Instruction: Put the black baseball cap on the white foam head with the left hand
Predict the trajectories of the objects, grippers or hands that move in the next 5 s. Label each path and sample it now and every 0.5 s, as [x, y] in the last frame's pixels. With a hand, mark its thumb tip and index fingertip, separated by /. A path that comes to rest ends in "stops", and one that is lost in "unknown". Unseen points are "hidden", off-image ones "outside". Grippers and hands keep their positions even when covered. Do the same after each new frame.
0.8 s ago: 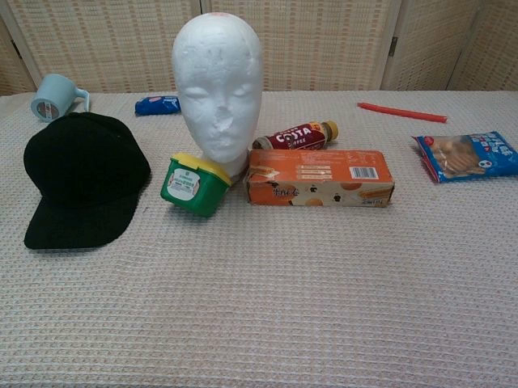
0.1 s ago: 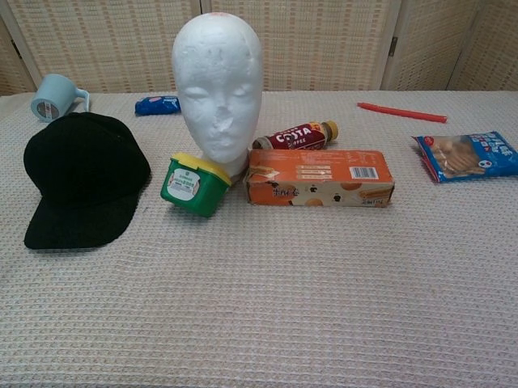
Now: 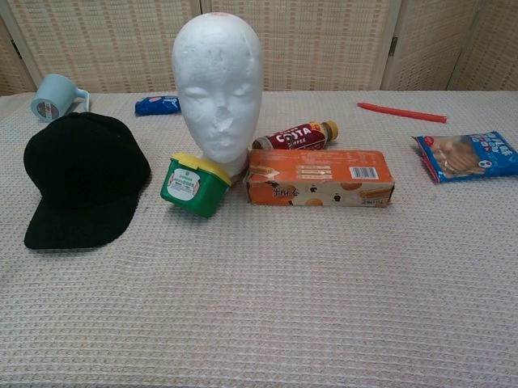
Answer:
black baseball cap: [85, 179] [85, 179] [85, 179] [85, 180] [88, 174] [94, 165] [100, 155] [102, 137] [96, 118] [85, 85] [123, 4]
left five-fingered robot hand: outside [11, 295]/[15, 263] [41, 274]/[49, 244] [57, 250]/[60, 238] [62, 237]/[64, 227] [64, 221]/[70, 208] [59, 205]/[65, 192] [43, 165]/[43, 154] [28, 129]/[28, 120] [18, 39]/[18, 21] outside

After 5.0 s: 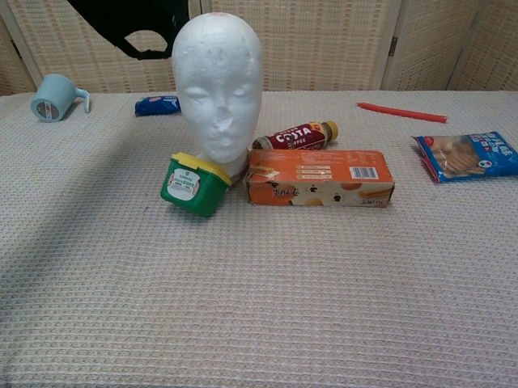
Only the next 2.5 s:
black baseball cap: [123, 4] [159, 1] [215, 7] [219, 26] [203, 45] [212, 50]
left five-fingered robot hand: outside outside outside [126, 20]/[125, 4] [126, 43]/[127, 21] [140, 80]/[110, 5]

